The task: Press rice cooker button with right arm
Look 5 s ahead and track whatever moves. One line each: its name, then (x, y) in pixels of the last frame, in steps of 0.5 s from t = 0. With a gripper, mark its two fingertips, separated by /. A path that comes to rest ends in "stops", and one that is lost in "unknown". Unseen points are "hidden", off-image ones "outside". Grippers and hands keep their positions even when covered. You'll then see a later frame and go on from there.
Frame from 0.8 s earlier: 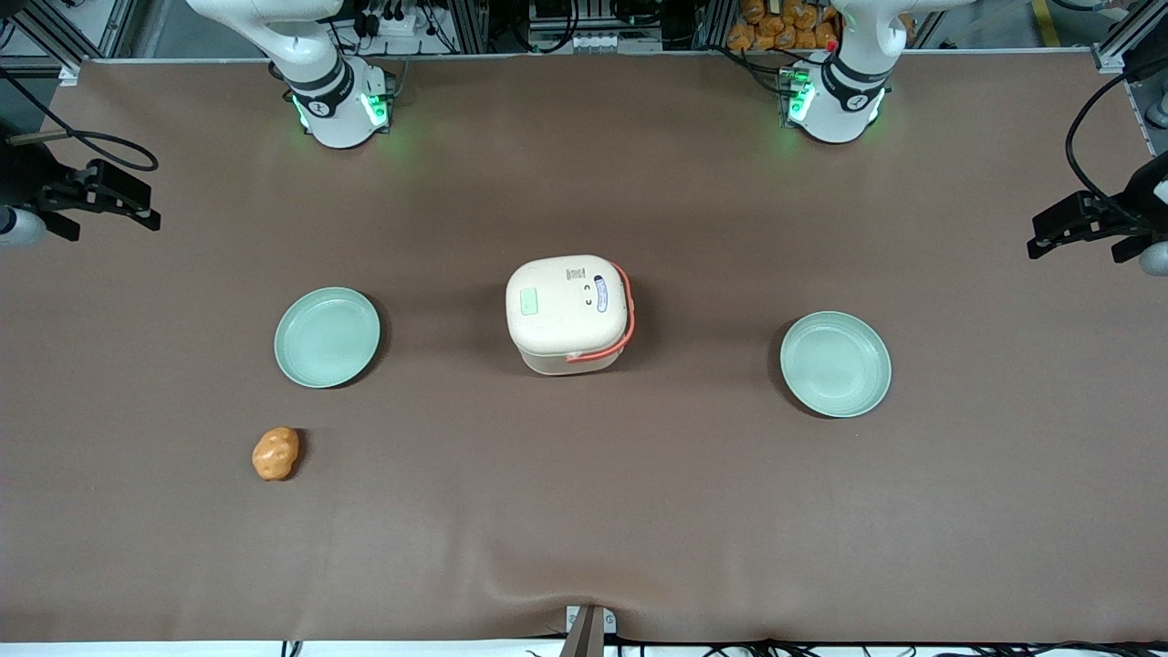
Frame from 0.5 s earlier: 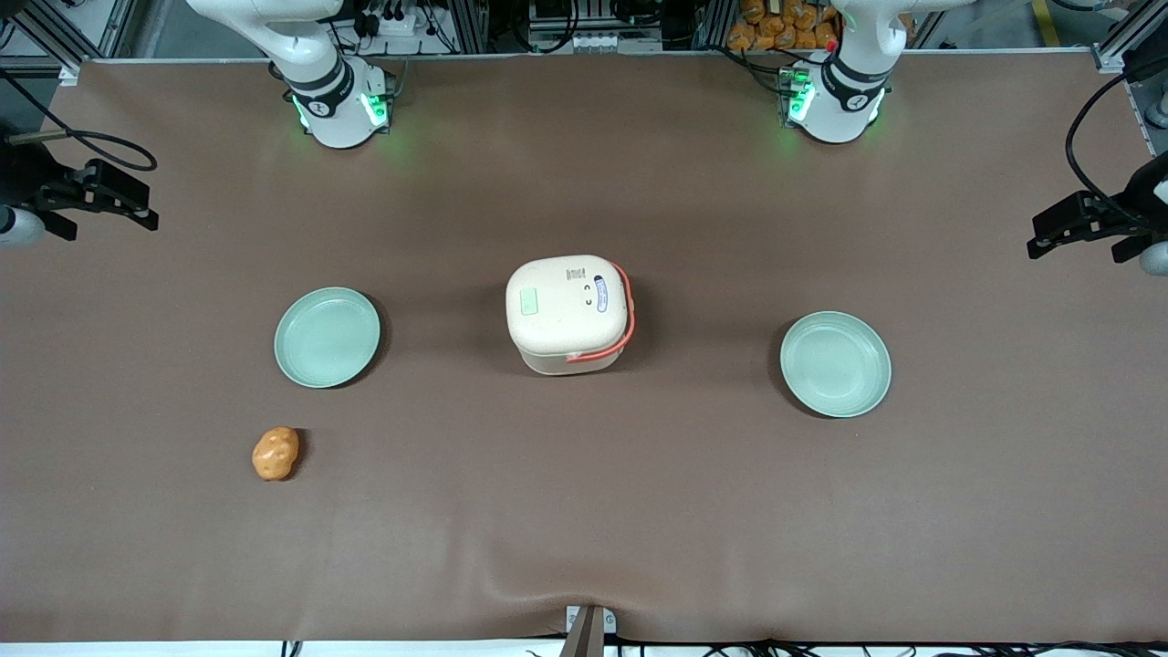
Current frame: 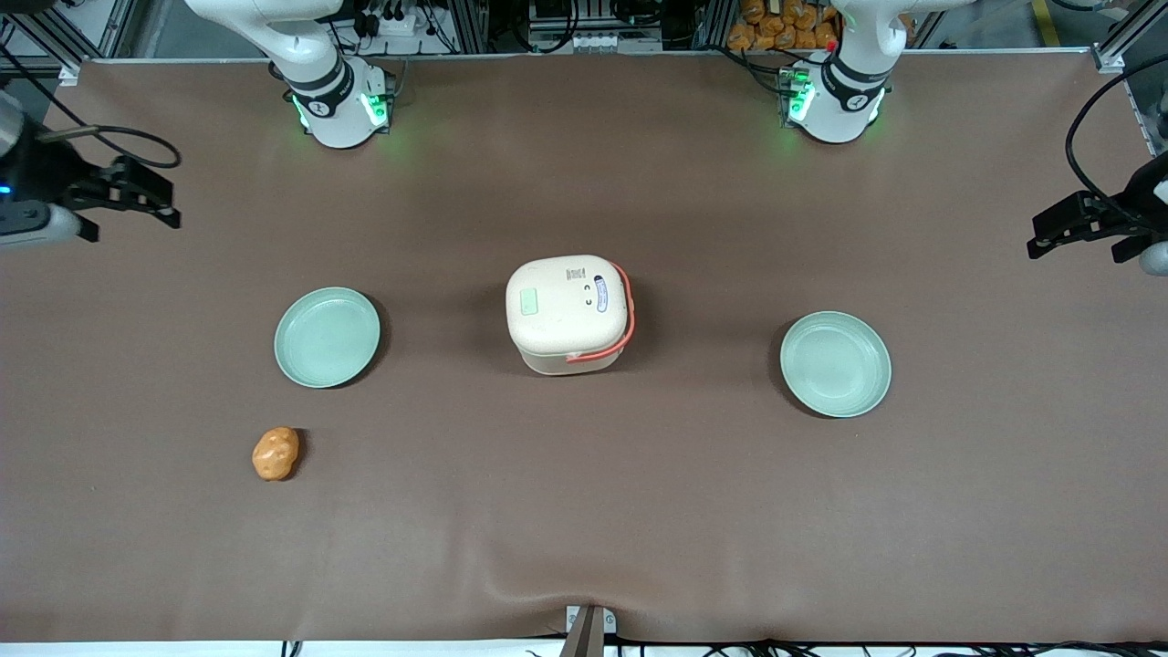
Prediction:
white rice cooker lid: (566, 303) (566, 303) (566, 303) (566, 303) (566, 303) (566, 303) (566, 303) (568, 299) (596, 282) (617, 272) (617, 272)
gripper: (101, 235)/(176, 223) (251, 256)/(322, 240) (459, 296)/(487, 290) (524, 302)/(525, 302) (531, 300)/(531, 300) (530, 301)/(531, 301) (531, 303)/(532, 303) (527, 303)/(527, 302) (461, 290)/(466, 290) (249, 289)/(293, 285) (39, 258)/(119, 249)

